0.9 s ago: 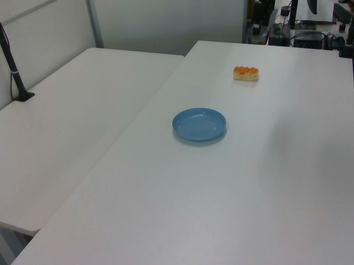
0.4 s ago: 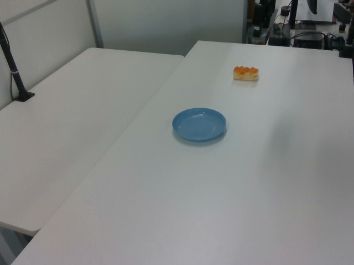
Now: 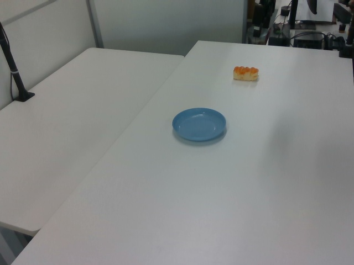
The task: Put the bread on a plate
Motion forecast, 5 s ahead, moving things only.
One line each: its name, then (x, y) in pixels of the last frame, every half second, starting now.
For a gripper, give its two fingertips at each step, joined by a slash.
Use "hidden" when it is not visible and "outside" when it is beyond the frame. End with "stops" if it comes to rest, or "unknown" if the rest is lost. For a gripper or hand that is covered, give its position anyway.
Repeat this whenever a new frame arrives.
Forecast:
bread roll with orange top: (246, 73) (246, 73) (246, 73) (246, 73) (246, 73) (246, 73) (246, 73) (244, 72) (231, 62) (223, 73) (210, 93)
gripper: (266, 29)/(257, 37) (266, 30)/(258, 38) (268, 31)/(260, 39) (269, 37)/(264, 46) (259, 56)/(252, 66) (253, 66)/(245, 76) (256, 69)/(248, 79) (252, 74)/(249, 77) (237, 62)/(233, 64) (233, 72)/(228, 75) (219, 93)/(213, 97)

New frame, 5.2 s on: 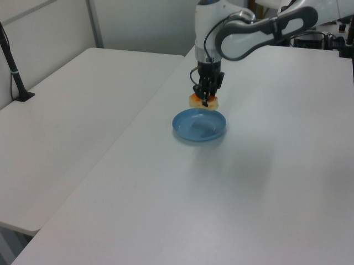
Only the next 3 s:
bread roll with orange top: (204, 102) (199, 119) stops
gripper: (213, 101)/(207, 105) (206, 118)/(201, 123) (210, 112)/(197, 124) (228, 71)/(211, 81) (277, 12)/(261, 21) (275, 19)/(262, 27) (271, 19)/(265, 29)

